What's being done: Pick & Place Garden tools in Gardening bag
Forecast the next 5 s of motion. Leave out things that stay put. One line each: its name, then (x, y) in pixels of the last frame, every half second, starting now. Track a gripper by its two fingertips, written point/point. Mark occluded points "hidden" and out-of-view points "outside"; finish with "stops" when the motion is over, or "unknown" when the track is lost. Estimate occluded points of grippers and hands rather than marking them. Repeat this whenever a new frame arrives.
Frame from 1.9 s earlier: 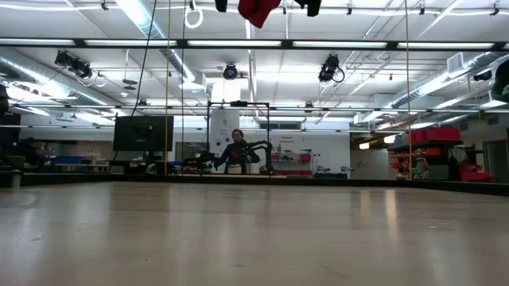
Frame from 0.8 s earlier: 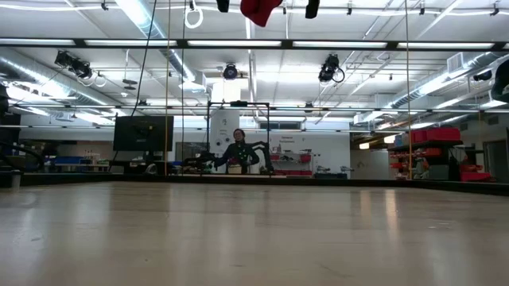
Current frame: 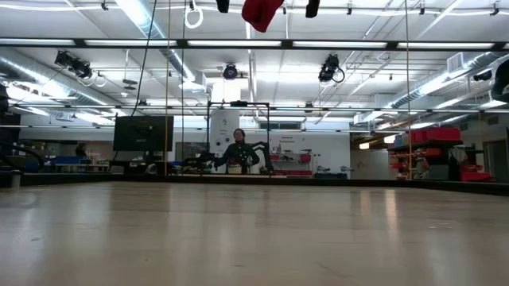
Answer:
red gardening glove: (261, 11) (262, 12) (266, 12) (301, 11) (340, 10) (362, 12) (366, 11) hidden hidden hidden hidden

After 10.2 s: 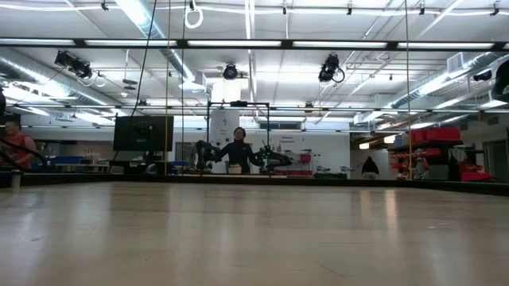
robot's right gripper: outside outside outside outside outside outside outside outside (427, 24)/(427, 24) (420, 46)/(420, 46) (410, 49)/(410, 49)

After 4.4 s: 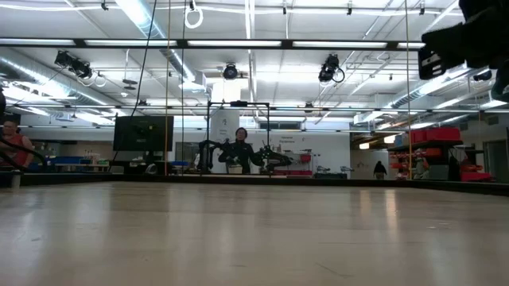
robot's left gripper: outside outside outside outside outside outside outside outside outside (182, 41)/(182, 41) (158, 48)/(158, 48)
robot's right gripper: (422, 38)/(422, 38) (412, 47)/(412, 47) (405, 56)/(405, 56) (401, 80)/(401, 80) (394, 96)/(394, 96) stops

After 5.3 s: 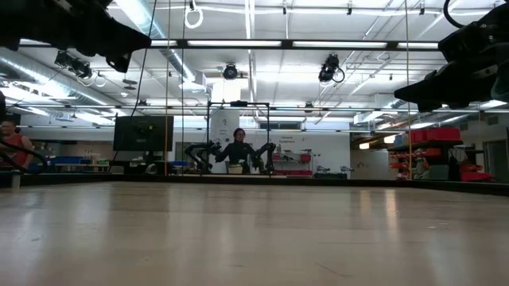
robot's left gripper: (150, 41)/(150, 41) (136, 52)/(136, 52) (134, 49)/(133, 49) (133, 58)/(132, 58) (128, 70)/(128, 70) (125, 73)/(124, 73) (123, 74)/(123, 74) (121, 70)/(121, 69) (122, 67)/(122, 67) stops

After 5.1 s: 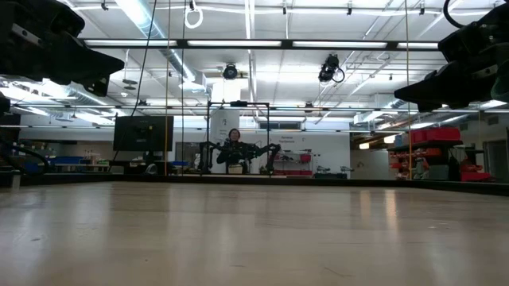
robot's right gripper: (395, 95)/(394, 96) (395, 95)/(394, 96) (395, 95)/(394, 95) (399, 73)/(397, 74) (407, 66)/(405, 67) stops

